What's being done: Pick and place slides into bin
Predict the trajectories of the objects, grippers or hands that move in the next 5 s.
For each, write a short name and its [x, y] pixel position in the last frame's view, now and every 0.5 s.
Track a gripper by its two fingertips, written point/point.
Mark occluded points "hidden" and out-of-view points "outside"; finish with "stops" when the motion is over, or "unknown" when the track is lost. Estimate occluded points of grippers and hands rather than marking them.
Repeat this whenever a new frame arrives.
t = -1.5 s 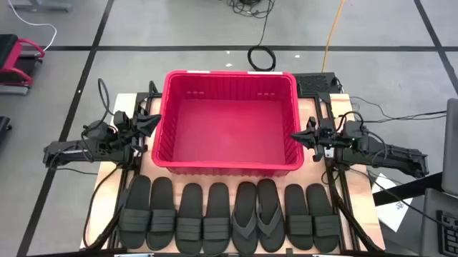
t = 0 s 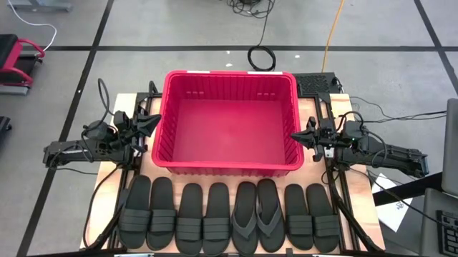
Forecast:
robot's right gripper: [290, 136]/[290, 136] [290, 136]/[290, 136] [290, 136]/[290, 136] [290, 136]/[290, 136] [300, 135]/[300, 133] [313, 164]/[311, 160] [328, 185]/[325, 180] [332, 207]/[330, 202] [328, 217]/[326, 212] [327, 222]/[325, 217] [327, 232]/[326, 228]

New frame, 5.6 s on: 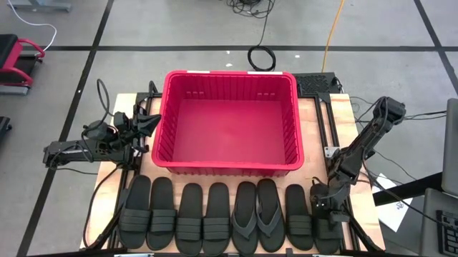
black slide sandal: [325, 219] [329, 211] [315, 168] [302, 124] [304, 83] [281, 87] [270, 105] [269, 122] [270, 129] stops
robot's right gripper: [333, 234]/[332, 234] [337, 240]/[337, 239] [313, 212]/[313, 212] [299, 138]/[299, 138] [291, 93]/[291, 93] [276, 107]/[276, 107] [276, 125]/[276, 125] [270, 131]/[270, 131] [272, 138]/[272, 138] stops

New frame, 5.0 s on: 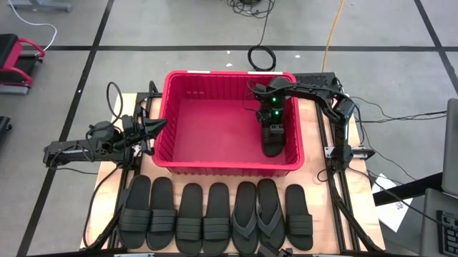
robot's left gripper: [167, 121]/[167, 122] [167, 121]/[167, 122] [167, 121]/[167, 122] [167, 121]/[167, 122] [164, 120]/[164, 121] [164, 124]/[163, 125] [163, 130]/[162, 131] [163, 127]/[163, 128] [163, 122]/[163, 123] stops
robot's right gripper: [273, 135]/[273, 135] [272, 135]/[271, 132] [273, 135]/[273, 131] [272, 131]/[273, 124] [266, 111]/[266, 107] [276, 107]/[276, 107] [281, 136]/[281, 136] [329, 169]/[329, 169] [329, 193]/[329, 193] [313, 216]/[313, 216] [309, 223]/[309, 217]

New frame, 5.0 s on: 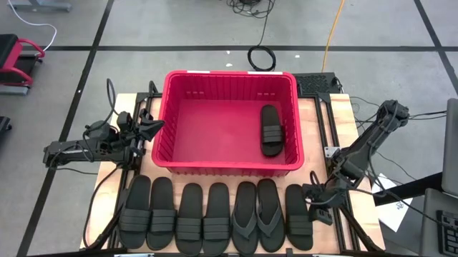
black slide sandal: [298, 217] [298, 217] [298, 217] [298, 217] [301, 225] [297, 215] [287, 174] [274, 110] [264, 101] [260, 113] [250, 121]
robot's left gripper: [163, 123]/[163, 124] [166, 125]/[166, 126] [166, 125]/[165, 126] [166, 125]/[166, 126] [166, 125]/[166, 126] [166, 125]/[166, 126] [166, 125]/[166, 126] [169, 127]/[168, 128] [171, 128]/[170, 129] stops
robot's right gripper: [309, 223]/[309, 217] [305, 221]/[303, 211] [305, 222]/[303, 214] [305, 227]/[303, 219] [310, 232]/[310, 232] [313, 238]/[313, 238] [289, 186]/[289, 186] [275, 124]/[275, 123] [267, 111]/[267, 111] [264, 121]/[264, 121] [254, 131]/[254, 131]

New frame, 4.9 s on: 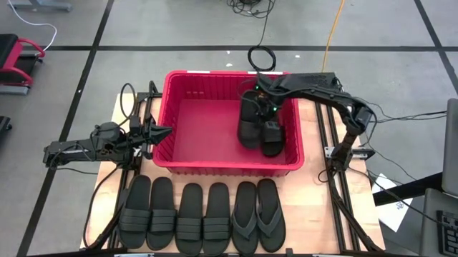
black slide sandal: [250, 119] [249, 130] [249, 133] stops
robot's left gripper: [172, 130]/[172, 131] [173, 131]/[173, 132] [173, 131]/[173, 132] [173, 131]/[173, 132] [173, 131]/[173, 132] [173, 131]/[173, 132] [163, 133]/[163, 134] [150, 130]/[150, 130] [143, 133]/[143, 133] stops
robot's right gripper: [255, 128]/[255, 128] [252, 137]/[252, 137] [254, 135]/[254, 135] [253, 136]/[253, 136] [255, 137]/[254, 134] [250, 126]/[249, 122] [257, 106]/[257, 105] [267, 131]/[267, 131] [291, 121]/[291, 121] [295, 124]/[295, 124] [298, 127]/[298, 127]

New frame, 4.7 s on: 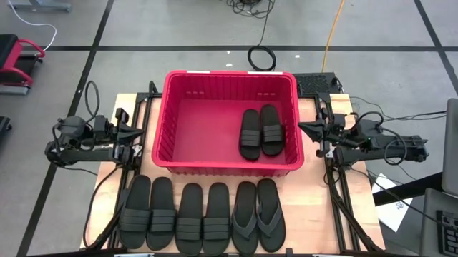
robot's left gripper: [143, 132]/[143, 133] [143, 132]/[143, 132] [143, 131]/[143, 133] [143, 131]/[143, 133] [140, 128]/[140, 130] [110, 114]/[109, 115] [157, 117]/[156, 118] [202, 131]/[202, 132] [253, 169]/[250, 178] [254, 191]/[249, 207] [269, 206]/[265, 220]
robot's right gripper: [298, 124]/[298, 124] [299, 125]/[299, 125] [299, 125]/[299, 125] [299, 125]/[299, 125] [299, 121]/[299, 121] [299, 121]/[299, 121] [299, 119]/[299, 119] [301, 118]/[301, 118] [316, 119]/[316, 119] [310, 128]/[310, 128] [309, 128]/[309, 128]

